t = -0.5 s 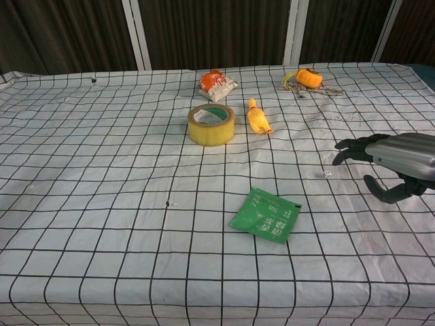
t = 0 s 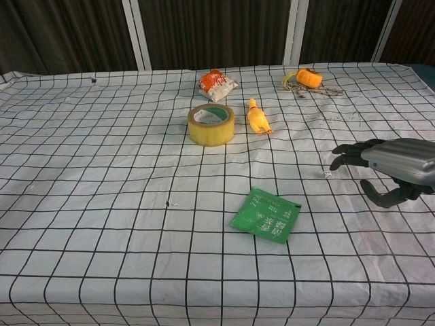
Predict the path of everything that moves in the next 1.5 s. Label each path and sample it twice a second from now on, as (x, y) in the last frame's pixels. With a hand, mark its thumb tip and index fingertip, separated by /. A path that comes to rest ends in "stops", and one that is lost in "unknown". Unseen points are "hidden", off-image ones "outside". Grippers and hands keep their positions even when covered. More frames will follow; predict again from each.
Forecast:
robot hand: (363, 181)/(332, 169) (365, 187)/(333, 175) (396, 183)/(355, 166) outside

